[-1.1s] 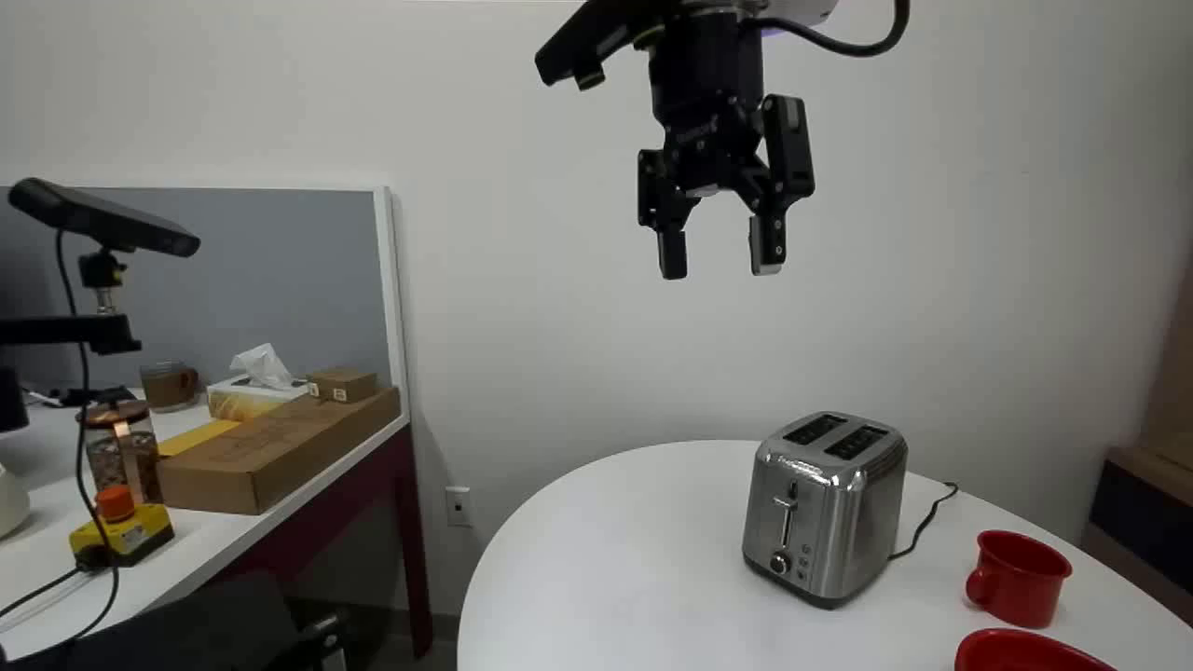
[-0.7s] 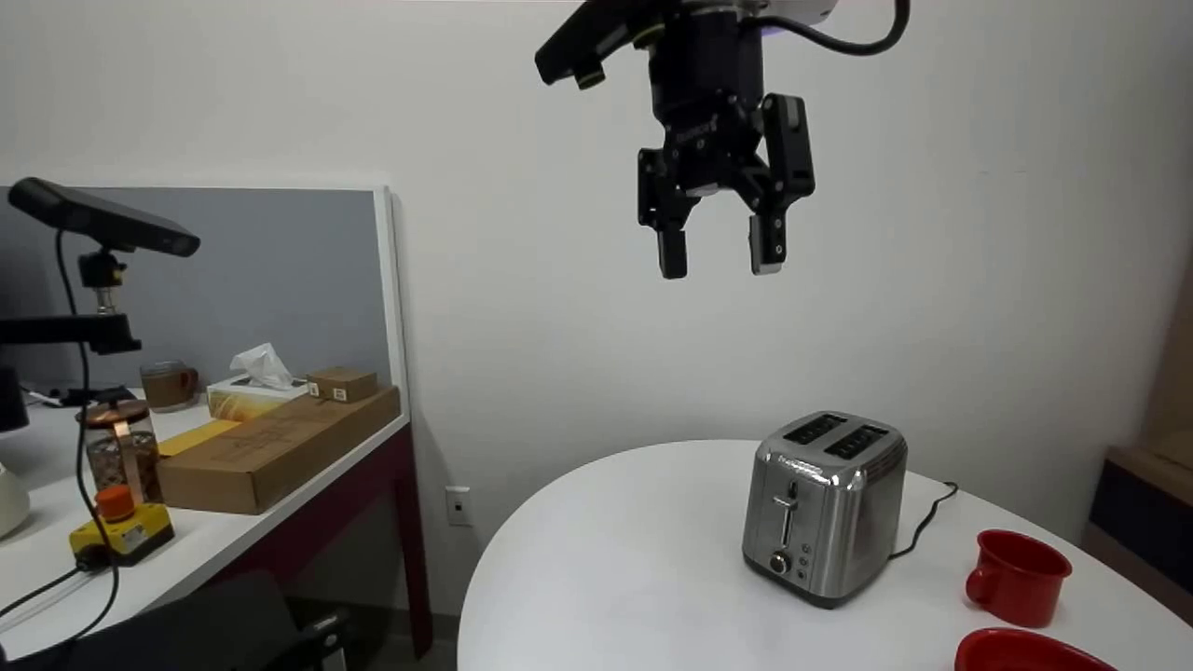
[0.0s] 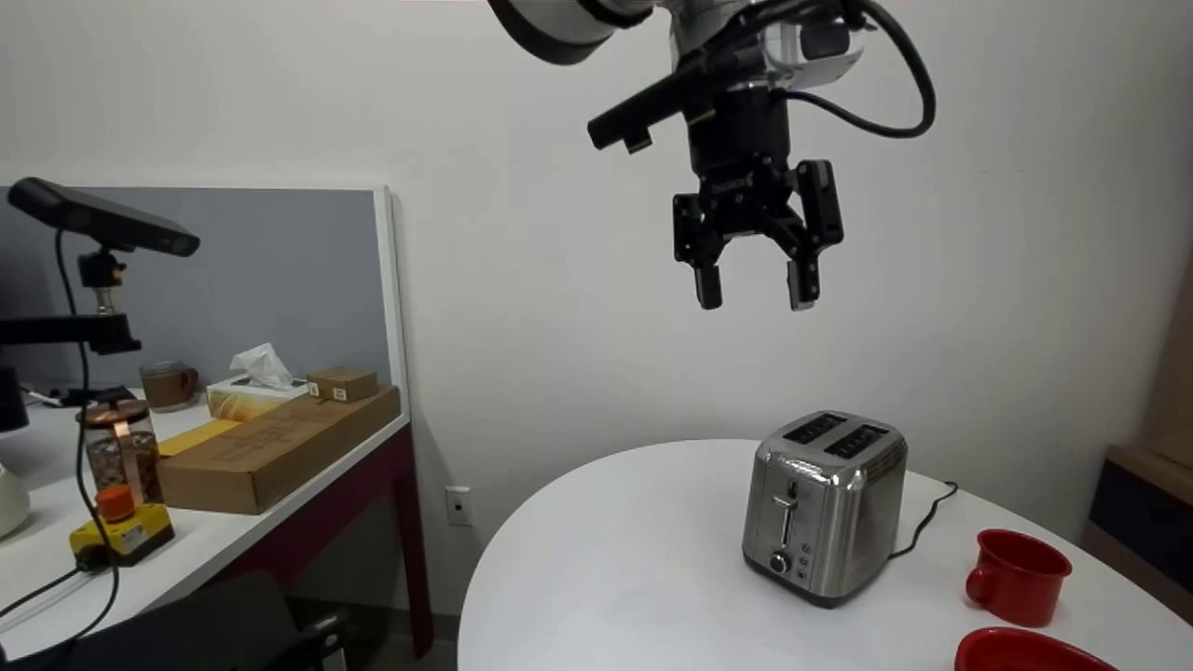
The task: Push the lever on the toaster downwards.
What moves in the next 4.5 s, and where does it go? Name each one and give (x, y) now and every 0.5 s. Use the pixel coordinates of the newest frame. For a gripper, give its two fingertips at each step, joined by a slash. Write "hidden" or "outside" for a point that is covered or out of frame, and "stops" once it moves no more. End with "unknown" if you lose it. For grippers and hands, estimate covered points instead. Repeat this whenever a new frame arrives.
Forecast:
toaster lever: (785, 501) (785, 501) (785, 501) (785, 501) (785, 501) (782, 522) (779, 543) stops
gripper: (803, 310)/(719, 311) (828, 352)/(756, 350) (818, 407)/(790, 406) (802, 459)/(801, 458) (793, 488)/(791, 488) (795, 508)/(793, 508) (790, 539)/(789, 539) (791, 541)/(789, 541) (793, 517)/(760, 518) (800, 430)/(735, 423)

